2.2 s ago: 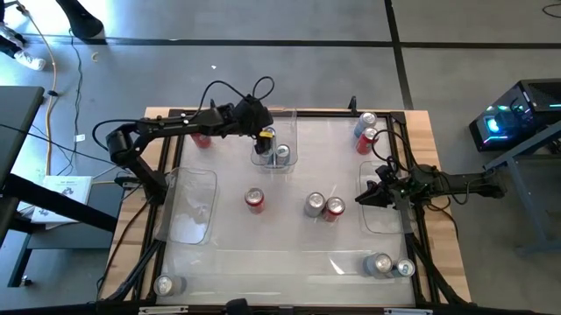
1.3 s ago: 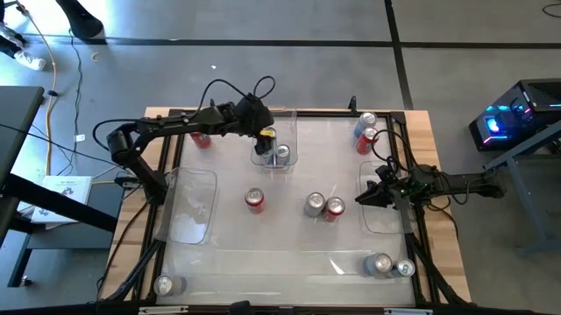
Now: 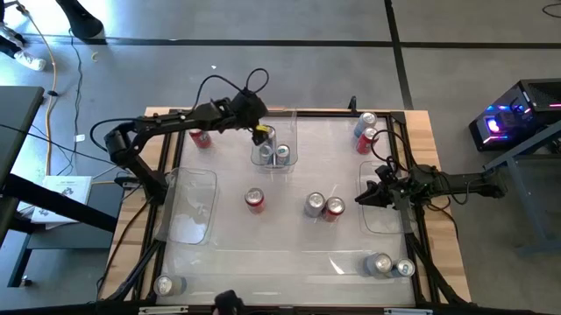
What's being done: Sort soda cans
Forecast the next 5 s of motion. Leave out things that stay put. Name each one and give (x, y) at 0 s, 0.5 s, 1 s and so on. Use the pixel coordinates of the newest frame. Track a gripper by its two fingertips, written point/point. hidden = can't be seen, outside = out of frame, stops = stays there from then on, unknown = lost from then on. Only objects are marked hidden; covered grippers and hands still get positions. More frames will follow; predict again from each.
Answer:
robot's left gripper: (259, 111)/(267, 126) (254, 115)/(262, 130) (256, 114)/(264, 128) (262, 114)/(268, 130) (261, 117)/(270, 132) (258, 117)/(269, 131) (258, 122)/(271, 134) (260, 122)/(273, 134) (265, 127)/(277, 141) (262, 127)/(273, 141) (263, 125)/(272, 136)

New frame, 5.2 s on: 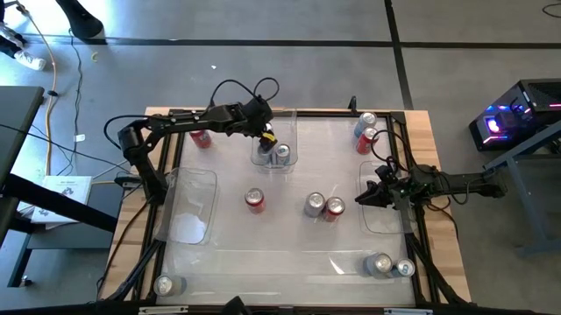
robot's left gripper: (263, 125)/(271, 134) (260, 125)/(267, 135) (261, 128)/(268, 139) (261, 129)/(269, 140) (259, 127)/(269, 139) (258, 122)/(268, 134) (256, 120)/(266, 133) (251, 138)/(257, 153) (244, 159)/(249, 177) (243, 163)/(248, 182) (243, 165)/(248, 183)
robot's right gripper: (358, 202)/(355, 200) (358, 202)/(355, 200) (358, 202)/(355, 200) (358, 202)/(355, 200) (358, 202)/(355, 200) (358, 202)/(355, 200) (358, 202)/(355, 200) (358, 202)/(355, 200) (359, 195)/(356, 192) (363, 156)/(362, 153) (372, 187)/(367, 178)

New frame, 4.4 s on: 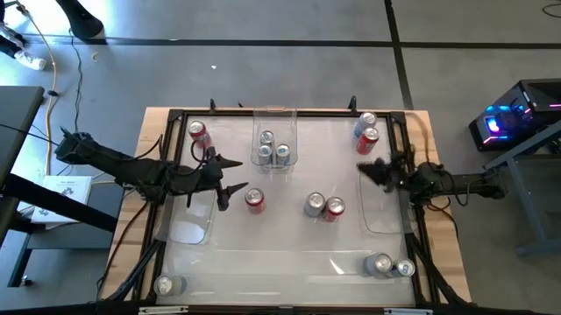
robot's right gripper: (358, 165)/(357, 162) (381, 179)/(376, 170) (346, 209)/(343, 201) (368, 243)/(372, 229) (400, 259)/(409, 242) (406, 273)/(415, 254) (406, 276)/(411, 254) (401, 277)/(406, 256) (400, 282)/(405, 260) stops

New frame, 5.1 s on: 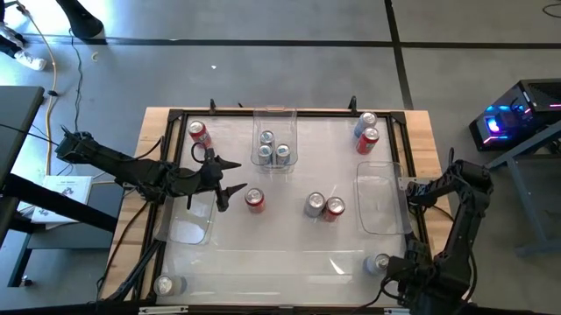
silver and blue soda can: hidden hidden hidden hidden hidden (294, 123) (293, 125) (292, 130) (290, 135) (289, 138) (287, 139)
silver and blue soda can: (378, 264) (376, 264) (360, 261) (344, 259) (341, 251) (342, 242) stops
robot's left gripper: (242, 166)/(247, 184) (242, 165)/(247, 184) (242, 165)/(247, 183) (242, 165)/(247, 183) (241, 165)/(247, 183) (239, 161)/(245, 178) (245, 147)/(250, 163) (251, 143)/(256, 158) stops
robot's right gripper: (400, 280)/(403, 265) (403, 271)/(408, 257) (392, 265)/(398, 251) (387, 261)/(392, 248) (352, 232)/(357, 217) (303, 137)/(310, 126) (292, 132)/(296, 122) (290, 139)/(294, 130) (290, 142)/(293, 133) stops

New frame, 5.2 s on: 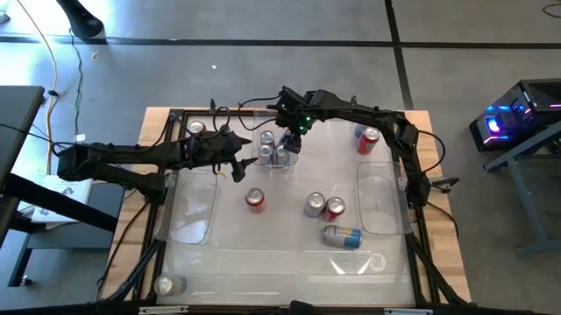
robot's left gripper: (252, 142)/(258, 158) (252, 142)/(258, 158) (253, 146)/(259, 162) (256, 167)/(260, 185) (251, 192)/(254, 212) (253, 196)/(257, 215) stops
robot's right gripper: (287, 145)/(290, 133) (286, 147)/(288, 134) (296, 142)/(298, 126) (322, 212)/(321, 191) (340, 259)/(343, 240) (342, 252)/(346, 234) (331, 265)/(334, 246) (328, 245)/(333, 228) (328, 258)/(331, 241) (333, 265)/(329, 247) (336, 263)/(329, 246)

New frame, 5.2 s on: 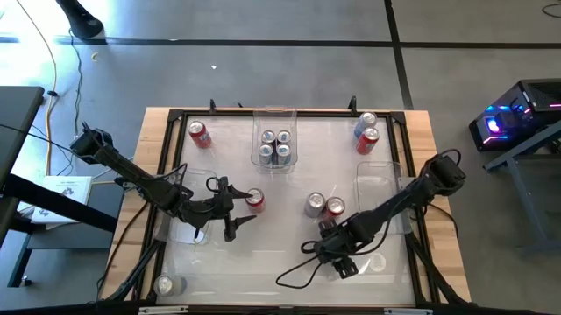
silver and blue soda can: hidden hidden (339, 236) (334, 243) (329, 250) (323, 255) (317, 250) (313, 250) (313, 250) (315, 256) (319, 256)
robot's right gripper: (335, 262)/(328, 245) (340, 263)/(327, 247) (343, 261)/(329, 246) (344, 258)/(328, 243) (338, 258)/(327, 245) (305, 282)/(301, 263) (305, 261)/(308, 242) (305, 260)/(306, 242) (306, 261)/(307, 242) (306, 269)/(305, 247) (309, 266)/(308, 242)

